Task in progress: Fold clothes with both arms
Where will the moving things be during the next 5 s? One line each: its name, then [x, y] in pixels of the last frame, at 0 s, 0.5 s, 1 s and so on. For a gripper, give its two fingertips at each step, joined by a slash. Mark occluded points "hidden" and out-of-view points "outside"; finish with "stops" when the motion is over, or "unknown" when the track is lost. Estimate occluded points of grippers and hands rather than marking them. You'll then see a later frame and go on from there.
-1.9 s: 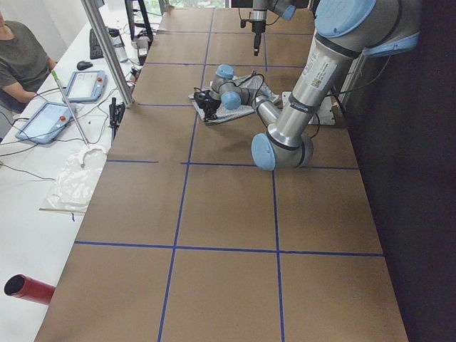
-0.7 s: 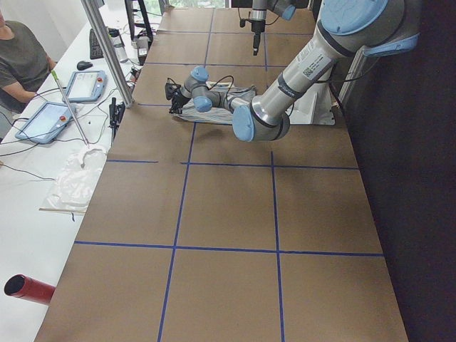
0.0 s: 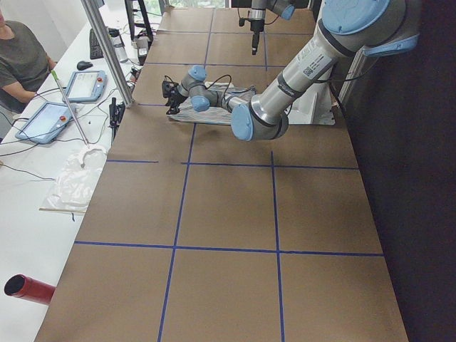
robot's left gripper: [167, 113]/[166, 103] [175, 112]/[174, 98] [193, 109]/[192, 94] [202, 110]/[200, 95] [203, 111]/[201, 96] stops
robot's right gripper: [254, 56]/[255, 53] [250, 62]/[251, 57] [248, 77]/[249, 69] [250, 88]/[248, 77] [248, 90]/[245, 79] [247, 91]/[244, 80] [247, 92]/[243, 81] [245, 90]/[242, 80] [244, 81]/[241, 70] [240, 81]/[237, 71] [245, 89]/[241, 79]

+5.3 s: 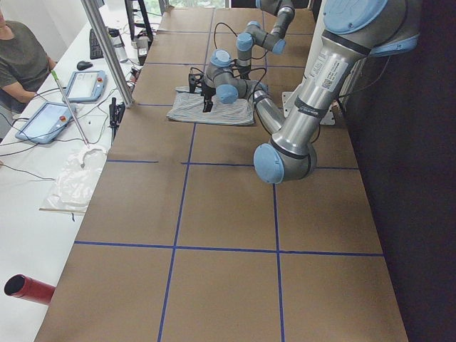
robot's right gripper: [247, 90]/[243, 80] [247, 91]/[243, 80] [245, 89]/[241, 78] [243, 85]/[240, 74] [239, 80]/[235, 70] [230, 88]/[227, 77] [229, 90]/[226, 79] [229, 90]/[226, 79] [225, 84]/[222, 73] [221, 75]/[217, 64] [208, 85]/[205, 74]

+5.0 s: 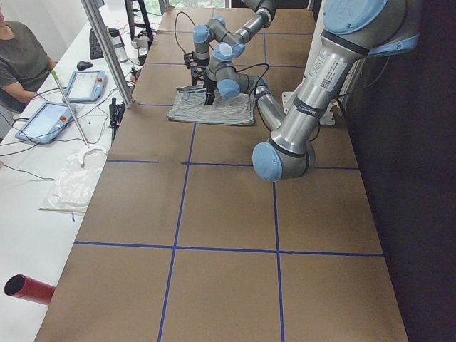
robot's left gripper: [206, 105]/[205, 89] [207, 105]/[206, 90] [207, 106]/[206, 91] [207, 106]/[206, 91] [207, 105]/[206, 89] [208, 100]/[207, 85] [215, 101]/[213, 86] [241, 114]/[235, 101] [246, 119]/[238, 109] stops
robot's right gripper: [208, 85]/[205, 74] [206, 93]/[203, 82] [207, 93]/[204, 82] [208, 92]/[205, 81] [205, 86]/[201, 75] [200, 76]/[196, 66] [201, 76]/[198, 66] [212, 68]/[211, 61] [216, 68]/[216, 61] stops

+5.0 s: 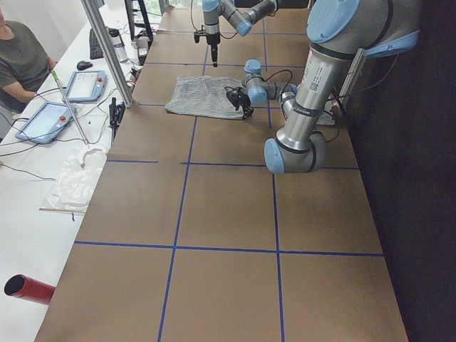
robot's left gripper: [244, 120]/[238, 111] [243, 118]/[239, 114] [243, 116]/[243, 115] [248, 116]/[248, 115] [252, 118]/[247, 111] [254, 119]/[247, 110] [253, 118]/[248, 112] [250, 114]/[250, 114] stops
robot's right gripper: [216, 68]/[217, 61] [216, 68]/[217, 61] [216, 68]/[217, 61] [217, 68]/[217, 61] [217, 69]/[218, 62] [217, 69]/[218, 62] [217, 69]/[218, 62] [217, 69]/[218, 62] [221, 71]/[223, 63] [233, 80]/[240, 73] [242, 88]/[250, 81]

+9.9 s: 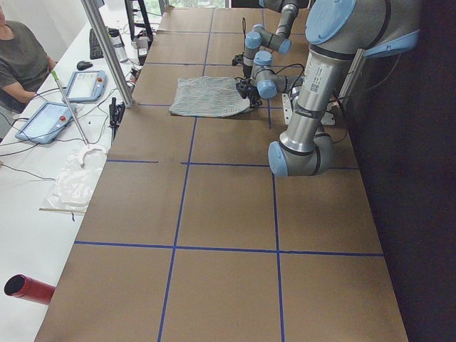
striped garment: [212, 97] [213, 97] [216, 98] [225, 100] [230, 101] [225, 102] [221, 103] [216, 103] stops
robot's left gripper: [252, 108]/[252, 108] [252, 108]/[252, 108] [253, 107]/[252, 106] [267, 101]/[267, 101] [274, 100]/[274, 100] [252, 100]/[252, 100] [237, 102]/[237, 102] [204, 117]/[200, 111] [199, 123]/[192, 110] [204, 117]/[197, 104] [204, 115]/[198, 101]
robot's right gripper: [246, 92]/[250, 89] [247, 91]/[248, 90] [248, 90]/[249, 90] [255, 88]/[256, 88] [261, 85]/[262, 85] [247, 85]/[248, 85] [234, 85]/[234, 84] [200, 87]/[202, 85] [188, 84]/[191, 76] [189, 80]/[192, 72] [203, 79]/[205, 70]

